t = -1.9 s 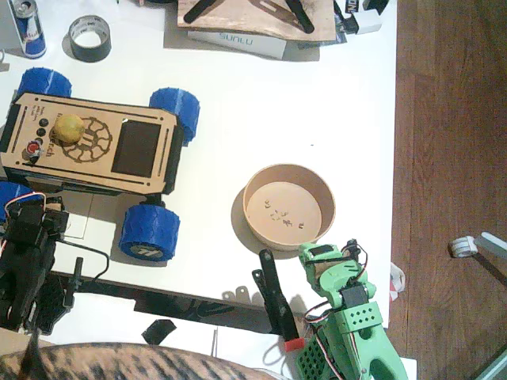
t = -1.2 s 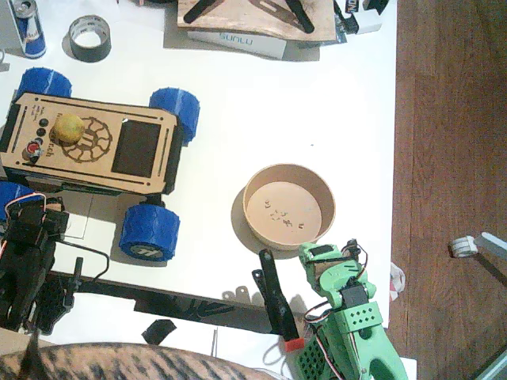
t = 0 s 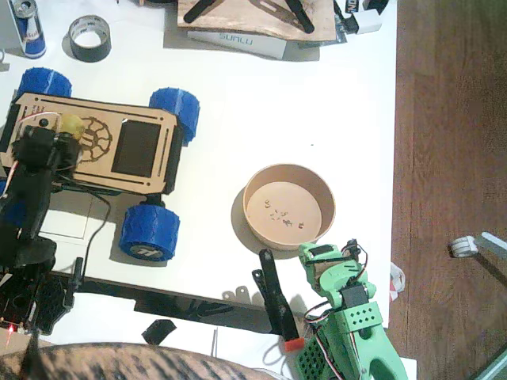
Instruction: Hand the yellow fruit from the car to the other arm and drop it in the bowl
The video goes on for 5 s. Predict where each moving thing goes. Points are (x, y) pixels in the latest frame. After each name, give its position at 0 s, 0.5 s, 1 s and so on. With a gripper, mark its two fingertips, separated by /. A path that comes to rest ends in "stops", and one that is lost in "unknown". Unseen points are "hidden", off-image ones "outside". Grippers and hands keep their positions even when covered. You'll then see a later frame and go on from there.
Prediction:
yellow fruit: (69, 128) (69, 128) hidden hidden hidden hidden (69, 129) (72, 131) (93, 155) (144, 211) (195, 266)
left gripper: (50, 169)/(56, 170) (57, 165)/(66, 168) (52, 142)/(73, 148) (48, 135)/(82, 143) (48, 132)/(81, 140) (49, 129)/(81, 136) (53, 128)/(82, 133) (55, 129)/(84, 136) (79, 150)/(102, 161) (138, 200)/(146, 220) (196, 250)/(190, 279)
right gripper: (302, 248)/(306, 255) (302, 248)/(306, 255) (302, 248)/(306, 255) (302, 248)/(306, 255) (302, 248)/(306, 255) (302, 248)/(306, 255) (302, 248)/(306, 255) (302, 248)/(306, 255) (298, 246)/(302, 253) (289, 243)/(293, 249) (280, 239)/(284, 245)

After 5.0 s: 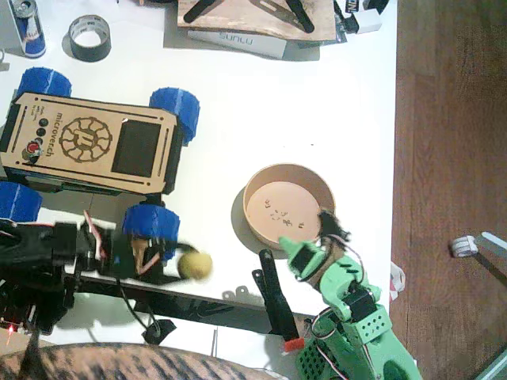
yellow fruit: (195, 266) (195, 278) (196, 283) (196, 283) (195, 283) (195, 284) (194, 286) (193, 286) (194, 284) stops
left gripper: (196, 250)/(190, 279) (196, 263)/(193, 292) (196, 267)/(194, 296) (196, 267)/(194, 296) (196, 267)/(194, 296) (196, 268)/(193, 297) (195, 269)/(192, 298) (194, 270)/(191, 299) (195, 268)/(191, 298) (195, 266)/(191, 298) (193, 256)/(191, 297)
right gripper: (280, 239)/(284, 245) (247, 253)/(247, 258) (228, 270)/(231, 268) (205, 287)/(224, 272) (194, 290)/(217, 276) (187, 285)/(210, 281) (181, 280)/(204, 287) (175, 276)/(198, 291) (176, 280)/(196, 289) stops

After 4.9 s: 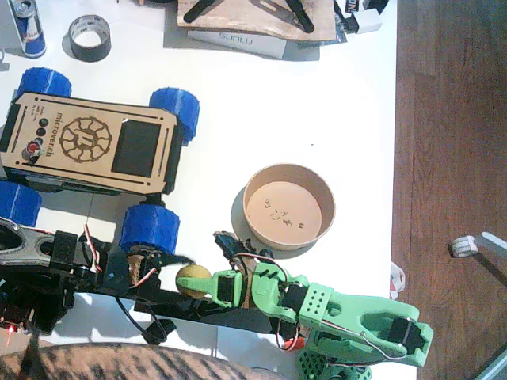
yellow fruit: (194, 281) (195, 280) (216, 249) (258, 198) (293, 180) (323, 184) (313, 189) (304, 194) (294, 199) (290, 202) (287, 204)
left gripper: (195, 262)/(191, 298) (186, 230)/(193, 297) (185, 227)/(193, 294) (175, 239)/(174, 266) (127, 236)/(127, 243) (55, 222)/(60, 226) (53, 222)/(58, 225) (51, 221)/(56, 224) (49, 221)/(55, 223) (48, 223)/(53, 225) (46, 225)/(52, 227)
right gripper: (177, 280)/(194, 287) (178, 279)/(195, 287) (202, 248)/(215, 256) (250, 188)/(256, 208) (289, 168)/(288, 192) (322, 173)/(314, 196) (316, 177)/(312, 203) (310, 181)/(310, 210) (304, 185)/(307, 217) (305, 207)/(308, 230) (306, 230)/(309, 243)

